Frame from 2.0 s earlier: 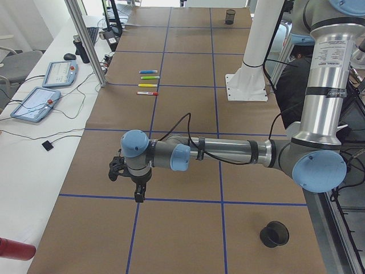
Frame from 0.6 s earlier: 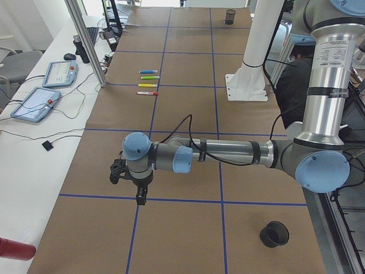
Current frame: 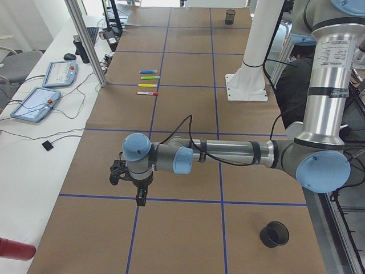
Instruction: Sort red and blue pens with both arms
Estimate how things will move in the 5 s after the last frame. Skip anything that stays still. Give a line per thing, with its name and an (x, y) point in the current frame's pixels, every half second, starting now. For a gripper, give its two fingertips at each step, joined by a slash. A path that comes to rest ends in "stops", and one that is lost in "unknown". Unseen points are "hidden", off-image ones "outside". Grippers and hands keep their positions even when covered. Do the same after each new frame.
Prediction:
robot's left gripper: (143, 202)/(147, 182) (141, 203)/(145, 183) (120, 188)/(126, 168) (112, 151)/(121, 135) (120, 124)/(129, 113) (130, 104)/(136, 94) (138, 92)/(143, 83) (147, 93)/(150, 84) (150, 95)/(152, 88) (152, 96)/(154, 91) (153, 96)/(154, 92)
robot's right gripper: (183, 8)/(186, 4) (182, 8)/(185, 3) (176, 9)/(178, 4) (166, 19)/(168, 14) (163, 29)/(164, 25) (165, 36)/(165, 32) (166, 41)/(166, 37) (166, 43)/(166, 38) stops

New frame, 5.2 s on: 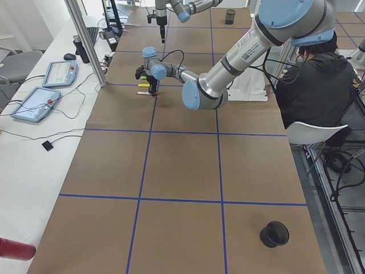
white marker with red cap: (147, 93) (147, 93) (140, 97) (127, 103) (119, 108) (111, 113) (106, 116) stops
robot's left gripper: (153, 96)/(155, 93) (154, 96)/(155, 94) (151, 94)/(151, 93) (135, 105)/(135, 103) (121, 116)/(122, 113) (115, 120)/(116, 117) stops
robot's right gripper: (164, 44)/(163, 40) (164, 44)/(163, 40) (163, 44)/(162, 39) (158, 47)/(158, 42) (151, 60)/(153, 54) (151, 68)/(153, 62) (153, 70)/(153, 66) (155, 72)/(154, 67) (156, 73)/(155, 69) stops

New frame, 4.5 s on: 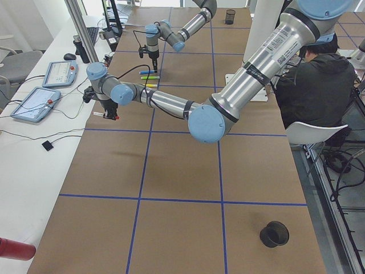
white marker with red cap: (106, 116) (106, 116) (106, 116) (105, 116) (105, 116) (105, 116) (105, 116) (104, 119) (101, 126) (98, 133) (96, 159)
blue marker: (148, 72) (148, 72) (148, 73) (148, 73) (148, 73) (148, 73) (148, 73) (148, 67) (148, 56) (148, 45) (160, 28)
robot's left gripper: (114, 119)/(115, 117) (114, 120)/(115, 117) (114, 120)/(115, 117) (114, 120)/(115, 117) (113, 120)/(114, 117) (113, 120)/(114, 117) (113, 120)/(114, 117) (113, 120)/(115, 118) (113, 124)/(114, 121) (108, 137)/(109, 134) (101, 159)/(103, 156)
robot's right gripper: (156, 73)/(155, 70) (155, 74)/(155, 70) (155, 74)/(154, 71) (155, 74)/(154, 71) (155, 74)/(154, 71) (154, 75)/(154, 72) (155, 74)/(154, 72) (153, 72)/(152, 71) (149, 63)/(149, 61) (155, 47)/(155, 46) (165, 29)/(164, 27)

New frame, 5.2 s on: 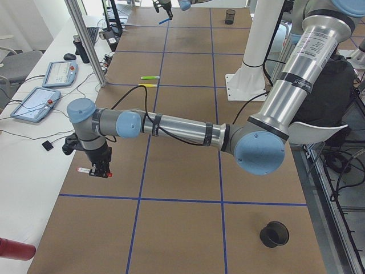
white marker with red cap: (95, 172) (134, 187) (174, 202) (213, 217) (239, 216) (263, 213) (276, 214) (282, 220) (286, 223) hidden hidden
blue marker: (165, 21) (175, 14) (185, 7) (195, 1) stops
robot's left gripper: (106, 176)/(107, 172) (139, 220)/(140, 216) (188, 226)/(187, 221) (226, 216)/(224, 212) (257, 209)/(254, 205) (279, 204)/(276, 200) (288, 206)/(284, 203) (293, 210)/(288, 207) (294, 213)/(289, 210) (295, 218)/(290, 215) (292, 226)/(278, 216)
robot's right gripper: (171, 22)/(171, 21) (186, 10)/(186, 9) (196, 4)/(196, 3) (202, 1)/outside outside outside stops

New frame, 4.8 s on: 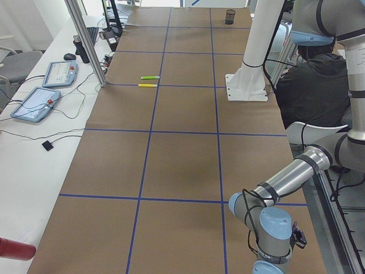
blue marker: (197, 1) (198, 0) (199, 0) (207, 0) (217, 0) (225, 1) (229, 2) (232, 3) (232, 4) (232, 6) (232, 8)
robot's left gripper: (294, 222)/(285, 216) (283, 232)/(262, 215) (242, 233)/(225, 212) (194, 222)/(182, 197) (159, 209)/(158, 184) (148, 194)/(151, 170) (147, 186)/(151, 163) (149, 184)/(153, 161) stops
robot's right gripper: (203, 1)/(203, 0) (203, 0)/outside (205, 0)/outside (211, 0)/outside outside outside (234, 2)/(235, 1) (236, 3)/(236, 3) (236, 5)/(237, 4) (237, 6)/(237, 5) (234, 7)/(236, 6)

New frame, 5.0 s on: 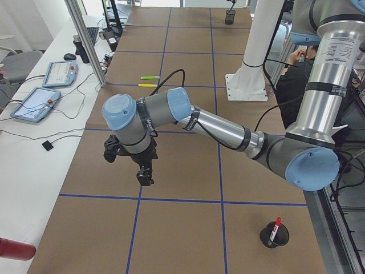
blue marker: (232, 7) (232, 11) (231, 14) stops
robot's left gripper: (151, 182)/(155, 160) (151, 180)/(155, 158) (149, 180)/(154, 157) (142, 180)/(150, 158) (137, 178)/(147, 158) (135, 168)/(142, 149) (139, 185)/(145, 166) (148, 198)/(153, 178) (148, 196)/(153, 175) stops
robot's right gripper: (235, 7)/(236, 6) (227, 7)/(231, 4) (213, 8)/(216, 3) (193, 5)/(196, 0) outside (175, 1)/outside (172, 5)/(175, 1) stops

